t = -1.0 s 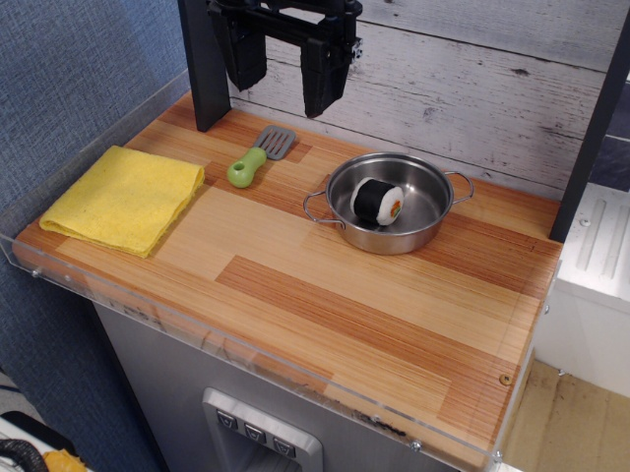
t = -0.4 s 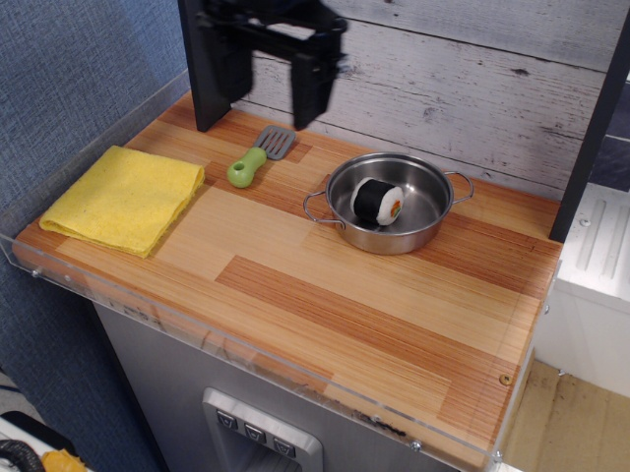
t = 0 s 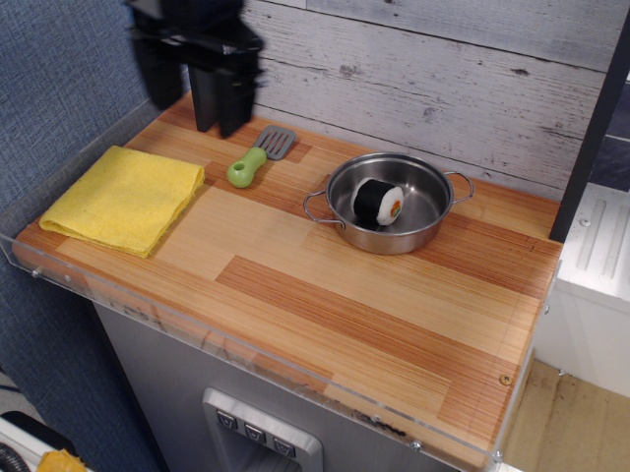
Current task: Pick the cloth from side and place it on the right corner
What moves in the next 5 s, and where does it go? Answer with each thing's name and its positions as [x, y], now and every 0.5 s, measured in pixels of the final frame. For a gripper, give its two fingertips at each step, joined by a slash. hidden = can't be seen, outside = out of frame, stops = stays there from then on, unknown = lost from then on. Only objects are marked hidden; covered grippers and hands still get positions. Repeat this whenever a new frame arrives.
yellow cloth: [125, 200] [125, 200] [125, 200] [125, 200] [125, 200] [125, 200] [125, 200] [125, 200] [125, 200] [125, 200] [146, 201]
black robot gripper: [165, 106]/[229, 135] [137, 159]/[193, 186] [131, 189]/[177, 208] [103, 178]/[146, 195] [114, 181]/[156, 201] [123, 184]/[163, 207] [122, 182]/[159, 207] [111, 187]/[147, 212] [99, 204]/[136, 226] [101, 203]/[137, 230] [122, 201]/[157, 232]

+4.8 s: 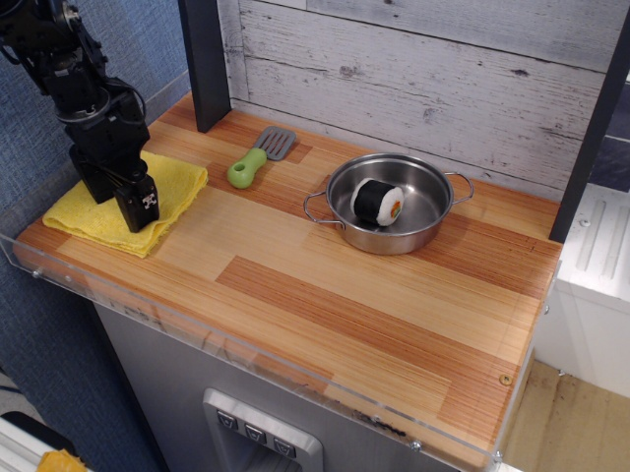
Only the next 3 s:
yellow cloth: [127, 200] [175, 203] [237, 233] [316, 301] [396, 348] [418, 347] [404, 354]
green-handled grey spatula: [260, 156] [267, 154] [272, 153] stops
steel pot with two handles: [389, 203] [389, 203] [403, 206] [431, 211] stops
toy sushi roll: [377, 202] [377, 202] [391, 207] [423, 220] [435, 217] [440, 214] [440, 214]
black robot gripper: [102, 202]/[138, 231] [151, 200]/[185, 232] [213, 224]/[245, 264] [290, 280]/[319, 334] [382, 321]/[424, 384] [366, 289]/[427, 348] [325, 220]/[398, 271]

